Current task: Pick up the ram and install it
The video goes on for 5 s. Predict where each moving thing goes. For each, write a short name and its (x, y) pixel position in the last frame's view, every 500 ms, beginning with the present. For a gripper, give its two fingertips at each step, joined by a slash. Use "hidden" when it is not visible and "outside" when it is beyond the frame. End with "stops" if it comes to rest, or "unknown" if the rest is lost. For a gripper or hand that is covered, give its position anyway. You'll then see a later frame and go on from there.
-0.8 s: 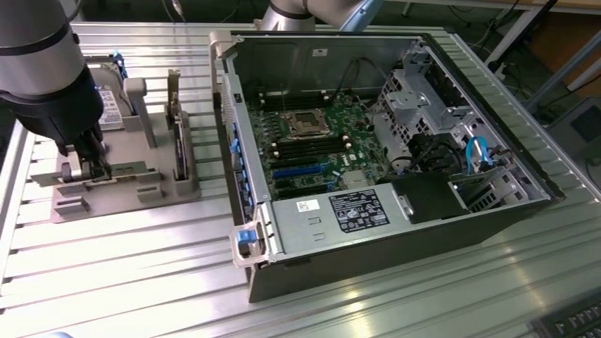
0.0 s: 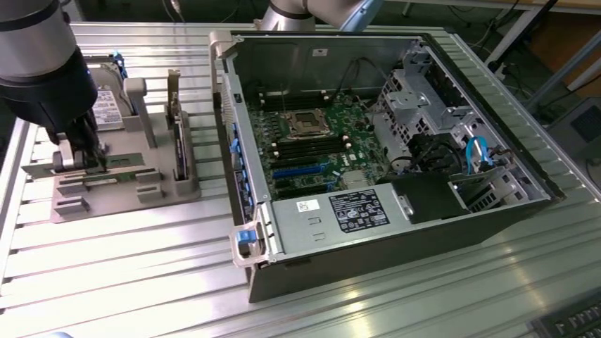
green RAM stick: (83, 166) (77, 159) (72, 153) (67, 146) (62, 139) (62, 136) (63, 133) (63, 130) (64, 128) (64, 125) (70, 124)
robot gripper: (81, 172)/(83, 165) (76, 165)/(78, 158) (71, 159)/(73, 152) (67, 152)/(69, 145) (62, 146)/(64, 138) (62, 143)/(64, 135) (63, 140)/(65, 132) (63, 137)/(65, 129) (64, 135)/(66, 126) (65, 132)/(67, 124) (71, 130)/(73, 123)

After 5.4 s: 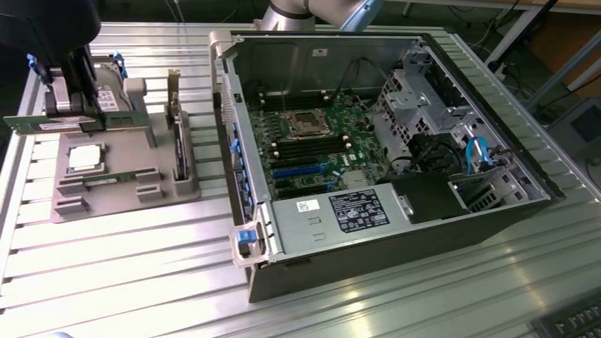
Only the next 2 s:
green RAM stick: (77, 123) (90, 118) (103, 114) (116, 109) (127, 105)
robot gripper: (77, 129)/(79, 121) (92, 124)/(93, 116) (107, 119)/(108, 112) (121, 115)/(123, 107) (133, 111)/(134, 103)

